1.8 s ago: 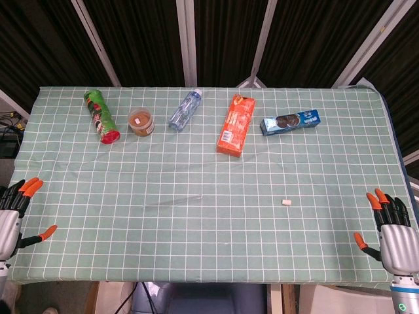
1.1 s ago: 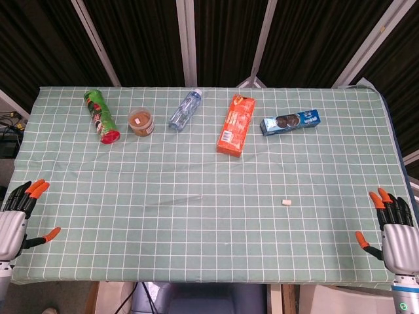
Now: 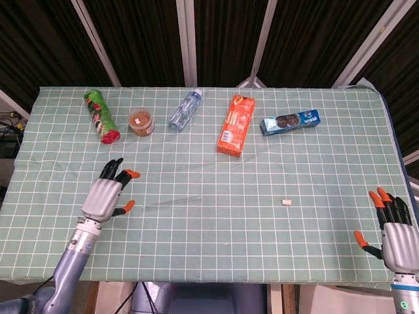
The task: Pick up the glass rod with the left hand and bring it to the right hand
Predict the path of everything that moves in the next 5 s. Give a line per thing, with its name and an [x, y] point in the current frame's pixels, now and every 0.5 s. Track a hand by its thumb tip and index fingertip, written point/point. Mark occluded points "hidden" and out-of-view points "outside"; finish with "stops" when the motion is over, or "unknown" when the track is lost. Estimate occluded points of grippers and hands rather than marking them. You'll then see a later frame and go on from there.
clear glass tube: [174, 202] [174, 202] [174, 202] [174, 203] [173, 202] [167, 198] [160, 192] [159, 186] [157, 180] [154, 176] [154, 176]
left robot hand: [134, 201]/[139, 175] [165, 203]/[169, 184] [168, 207]/[171, 193] [165, 209]/[167, 198] [165, 210]/[165, 201] [159, 205]/[159, 197] [152, 198]/[153, 190] [149, 191]/[150, 183] [146, 184]/[147, 176] [142, 181]/[144, 173] [142, 181]/[144, 173]
right robot hand: [356, 232]/[369, 192] [355, 231]/[369, 191] [355, 232]/[370, 192] [355, 232]/[370, 192] [355, 231]/[369, 192] [355, 232]/[369, 192] [354, 233]/[367, 192] [337, 225]/[343, 190] [319, 217]/[319, 189] [301, 210]/[300, 192] [294, 208]/[293, 193]

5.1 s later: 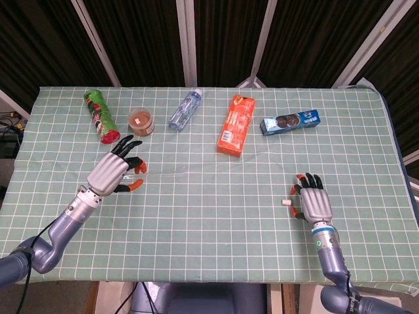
clear glass tube: [154, 176] [155, 175] [155, 176] [156, 176] [160, 173] [178, 170] [194, 166] [200, 166] [204, 167] [209, 170] [210, 170]
small white stopper: [287, 202] [287, 202] [287, 202] [287, 202] [290, 194] [297, 170] [290, 156] [269, 156] [256, 159] [252, 157] [249, 158]
left robot hand: [142, 181]/[144, 173] [144, 181]/[146, 172] [144, 181]/[146, 173] [144, 181]/[145, 173] [149, 179]/[150, 171] [169, 176]/[170, 167] [186, 172]/[186, 164] [191, 173]/[191, 165] [194, 174]/[194, 166] [198, 176]/[198, 168] [200, 177]/[200, 169]
right robot hand: [293, 207]/[291, 194] [288, 206]/[287, 196] [288, 206]/[288, 198] [288, 205]/[288, 199] [290, 197]/[291, 191] [297, 173]/[299, 166] [291, 159]/[290, 152] [271, 159]/[267, 151] [258, 162]/[253, 153] [255, 161]/[249, 151] [252, 162]/[246, 152]

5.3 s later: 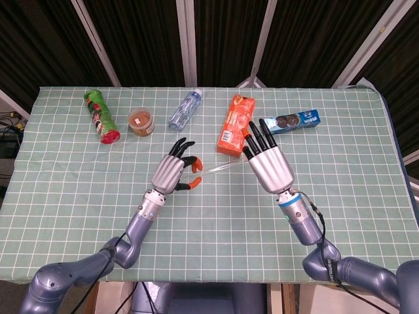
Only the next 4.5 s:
clear glass tube: [211, 171] [211, 171] [212, 171] [214, 172] [215, 172] [216, 172] [217, 172] [217, 172] [203, 178] [202, 195]
small white stopper: [247, 159] [247, 160] [246, 161] [246, 162] [245, 163] [245, 163] [245, 164] [245, 164] [209, 165] [203, 167]
left robot hand: [201, 177]/[201, 169] [201, 178]/[201, 170] [202, 179]/[202, 171] [204, 179]/[204, 171] [205, 179]/[205, 171] [207, 179]/[207, 171] [208, 179]/[208, 171] [208, 179]/[208, 171] [197, 183]/[199, 177] [191, 184]/[194, 181]
right robot hand: [251, 163]/[245, 152] [251, 164]/[245, 154] [250, 165]/[244, 154] [250, 166]/[244, 155] [249, 166]/[243, 156] [249, 167]/[242, 156] [250, 168]/[241, 153] [252, 168]/[240, 145] [263, 165]/[252, 141] [269, 164]/[260, 139]

